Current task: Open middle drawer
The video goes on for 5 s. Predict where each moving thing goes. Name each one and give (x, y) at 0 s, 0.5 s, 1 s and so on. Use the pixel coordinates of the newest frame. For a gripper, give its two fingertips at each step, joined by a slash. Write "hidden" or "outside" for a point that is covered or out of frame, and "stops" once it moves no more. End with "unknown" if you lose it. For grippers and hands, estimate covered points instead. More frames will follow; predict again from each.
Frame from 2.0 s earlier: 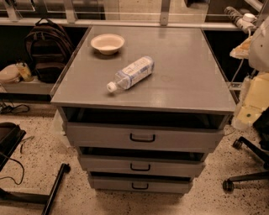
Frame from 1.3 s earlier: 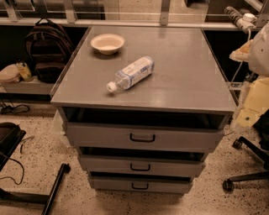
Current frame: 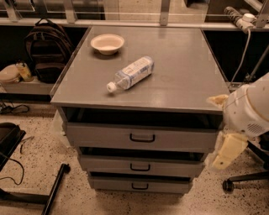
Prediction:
robot gripper: (207, 100)/(215, 168) (198, 120)/(204, 187) (193, 133)/(200, 199) (191, 143)/(198, 207) (188, 155)/(195, 213) (187, 159)/(194, 213) (185, 162)/(192, 213) (184, 164)/(189, 213) (185, 163)/(188, 213) (186, 162)/(187, 212) (183, 159)/(183, 207)

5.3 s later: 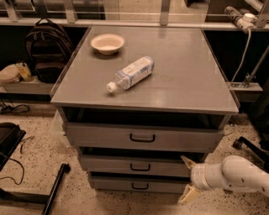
gray drawer with black handle: (141, 164) (141, 164) (141, 164) (141, 164) (141, 164) (141, 164) (141, 164) (141, 166) (141, 168) (140, 171) (140, 174)
robot gripper: (182, 157)/(180, 203) (176, 154)/(175, 199) (176, 152)/(175, 197) (179, 152)/(177, 196) (181, 152)/(179, 195) (181, 153)/(179, 196) (181, 154)/(179, 198) (181, 157)/(181, 202) (182, 162)/(185, 208) (184, 168)/(190, 213) (188, 175)/(198, 213)

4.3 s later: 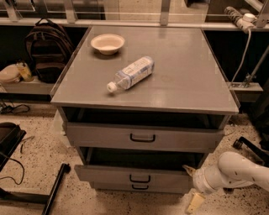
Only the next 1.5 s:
gray drawer with black handle: (140, 170) (140, 173) (140, 176) (140, 178)
robot gripper: (183, 166)/(188, 212) (187, 173)/(195, 213) (190, 180)/(203, 213) (192, 184)/(208, 213)

